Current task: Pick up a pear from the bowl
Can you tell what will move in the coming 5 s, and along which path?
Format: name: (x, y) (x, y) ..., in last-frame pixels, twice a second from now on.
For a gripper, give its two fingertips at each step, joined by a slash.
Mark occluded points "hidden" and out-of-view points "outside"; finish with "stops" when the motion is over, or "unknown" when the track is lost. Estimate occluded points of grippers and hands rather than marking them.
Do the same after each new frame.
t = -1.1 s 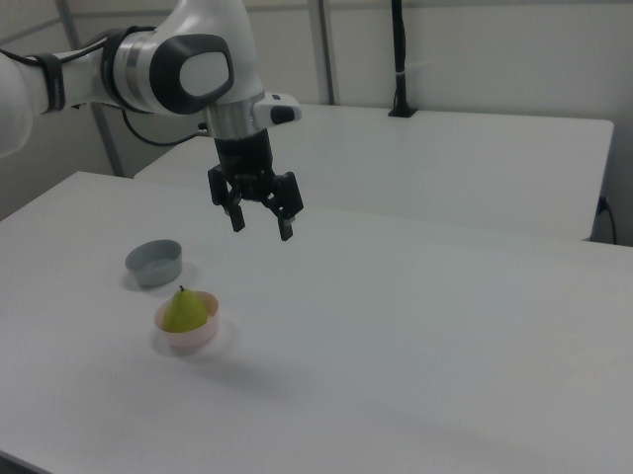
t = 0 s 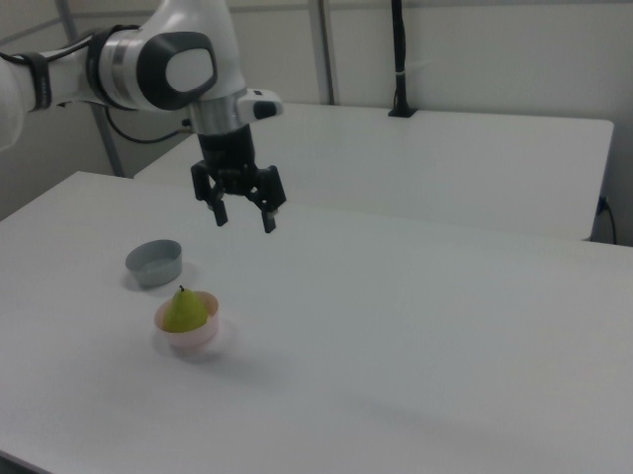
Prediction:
green pear: (185, 313) (185, 313) (185, 313) (185, 313) (185, 313) (185, 313) (185, 313) (173, 266) (221, 284) (274, 310) (276, 325)
gripper: (268, 230)/(224, 225) (208, 216)/(163, 216) (196, 228)/(150, 229) (194, 281)/(149, 281) (205, 310)/(161, 313) (209, 313)/(167, 316) (203, 314)/(169, 317) (187, 263)/(151, 267) (264, 272)/(227, 270) (290, 313)/(255, 311) (299, 314)/(254, 313)

